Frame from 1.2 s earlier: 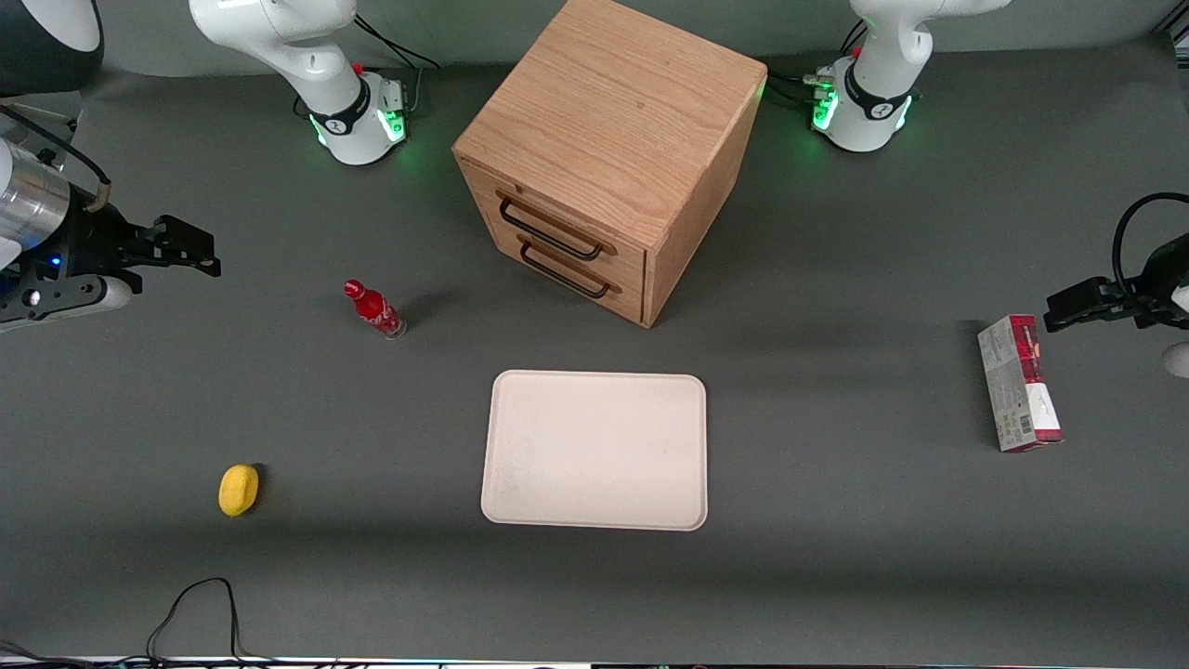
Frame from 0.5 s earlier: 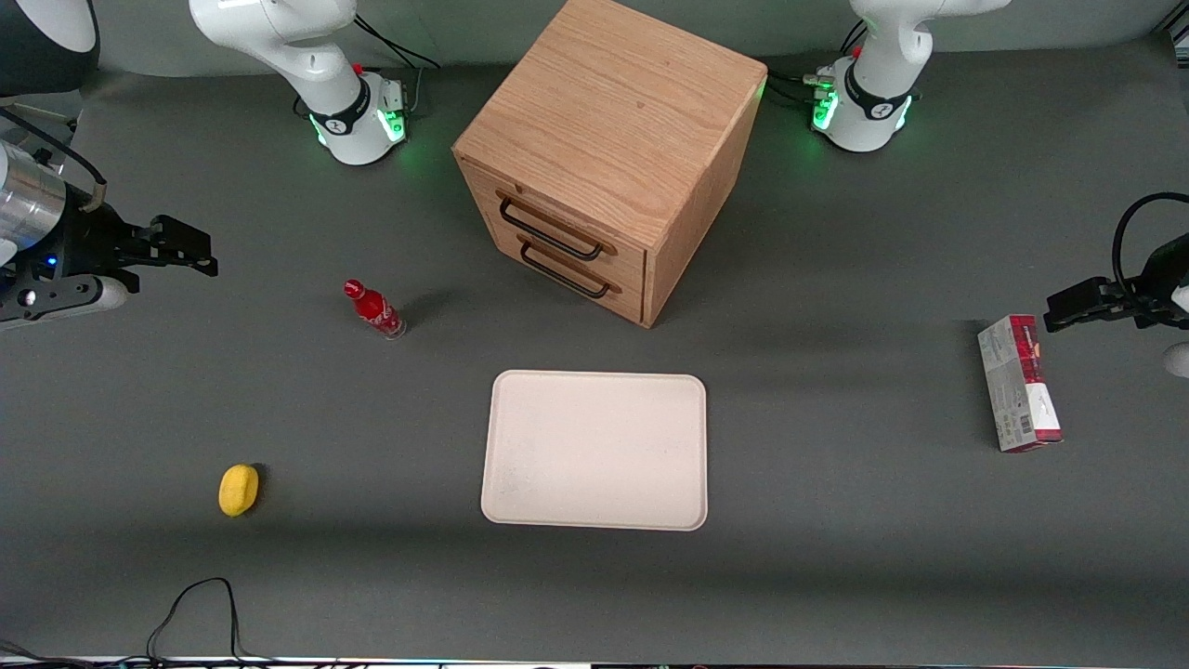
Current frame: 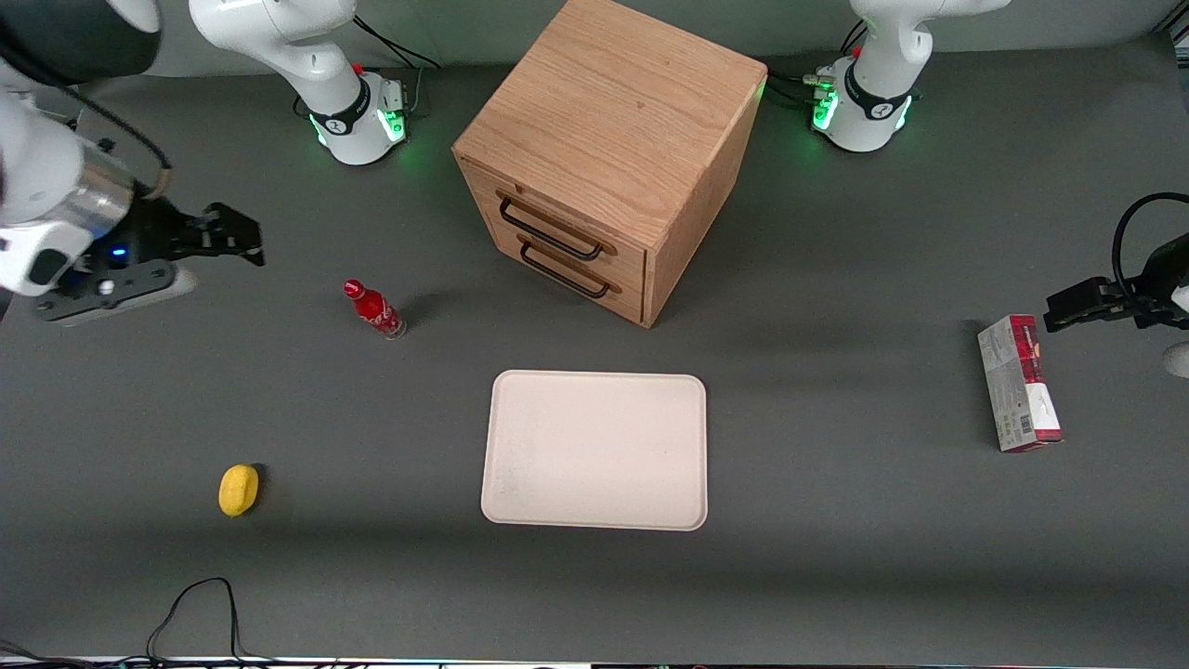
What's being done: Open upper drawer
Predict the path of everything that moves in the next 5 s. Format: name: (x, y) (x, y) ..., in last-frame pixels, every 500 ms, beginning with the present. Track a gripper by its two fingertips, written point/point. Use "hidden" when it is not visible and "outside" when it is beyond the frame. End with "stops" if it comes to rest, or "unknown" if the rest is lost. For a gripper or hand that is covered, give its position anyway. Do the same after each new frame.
wooden upper drawer with black handle: (596, 162) (596, 162) (596, 162) (596, 162) (596, 162) (596, 162) (596, 162) (596, 162) (584, 180) (573, 197) (561, 215)
gripper: (185, 281)/(257, 260) (299, 279)/(363, 247) (424, 299)/(477, 260) (477, 303)/(521, 256) (510, 289)/(547, 239) (519, 283)/(551, 234) (518, 281)/(549, 233) (521, 286)/(550, 238) (498, 305)/(529, 257) (480, 324)/(514, 277) (462, 342)/(498, 296)

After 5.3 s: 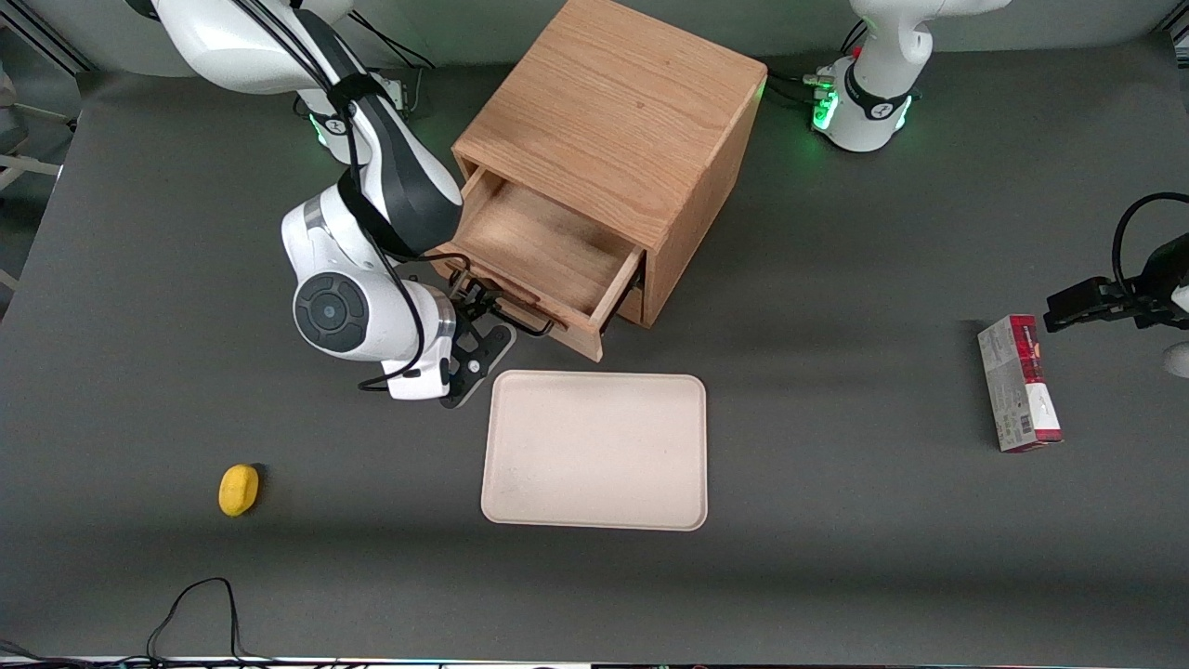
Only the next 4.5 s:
wooden upper drawer with black handle: (554, 227) (545, 240) (533, 257) (521, 274) (515, 283) stops
gripper: (458, 351)/(495, 307) (454, 369)/(492, 325) (444, 385)/(483, 342) (425, 404)/(465, 362) (414, 413)/(456, 372) (409, 411)/(451, 369) (392, 407)/(436, 364) (317, 374)/(372, 335) (234, 320)/(292, 294) (192, 298)/(252, 276)

